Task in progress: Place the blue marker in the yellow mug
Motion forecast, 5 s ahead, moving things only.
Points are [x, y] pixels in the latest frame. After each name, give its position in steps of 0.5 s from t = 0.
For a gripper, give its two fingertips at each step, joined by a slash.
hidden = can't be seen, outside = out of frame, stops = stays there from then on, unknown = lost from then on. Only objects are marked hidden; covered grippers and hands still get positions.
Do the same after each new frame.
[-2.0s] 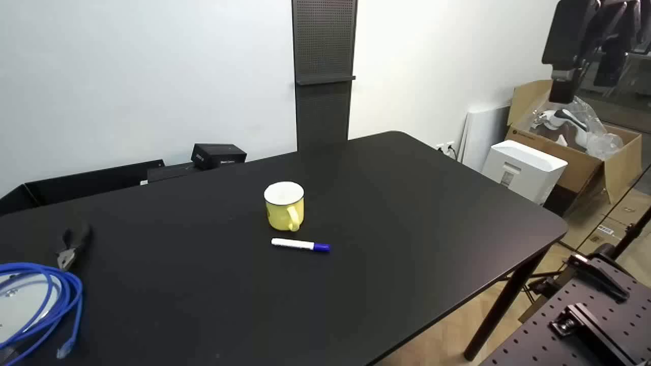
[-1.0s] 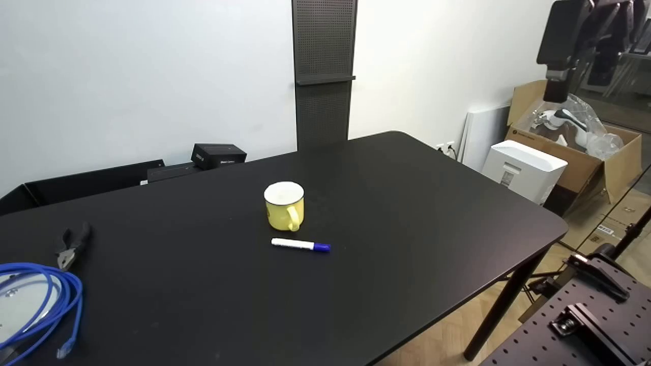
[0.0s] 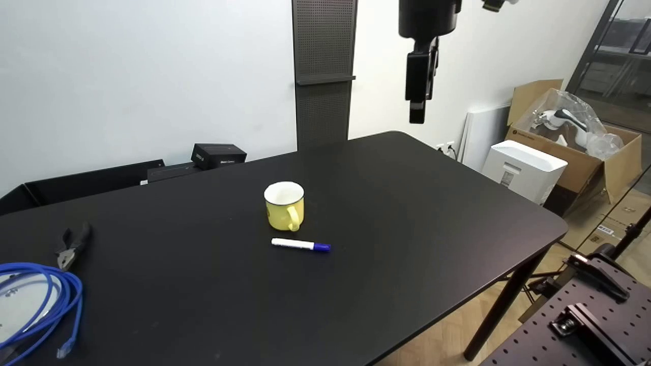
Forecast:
gripper: [423, 99]/[415, 121] [406, 110]/[399, 132] [368, 131]/[362, 156] [336, 172]/[326, 197] [330, 195]/[325, 223] [332, 207]/[329, 235] [332, 212]/[331, 240] [327, 228]/[328, 259] [324, 238]/[325, 260] [324, 244]/[324, 250] [324, 242]/[324, 247]

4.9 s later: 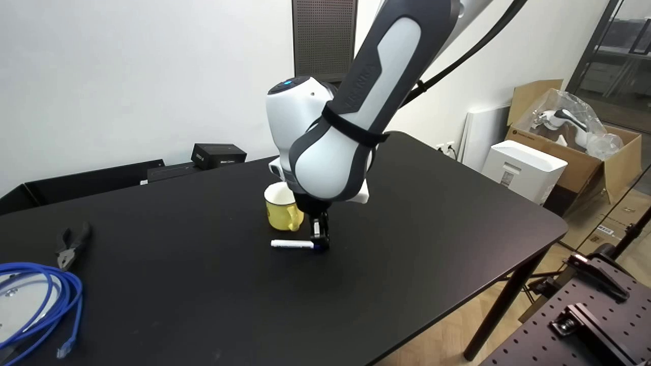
white marker with blue cap: [300, 244] [302, 230] [304, 214] [315, 180] [328, 167] [334, 171] [335, 174] [325, 176] [312, 182] [298, 188] [295, 192]
gripper: [324, 242]/[324, 247] [324, 239]/[324, 245] [330, 210]/[330, 216] [344, 171]/[344, 177] [357, 159]/[356, 164] [357, 163]/[356, 169] [361, 169]/[360, 174] [347, 166]/[346, 171] [330, 175]/[330, 181] [321, 176]/[319, 190] [316, 166]/[312, 192]

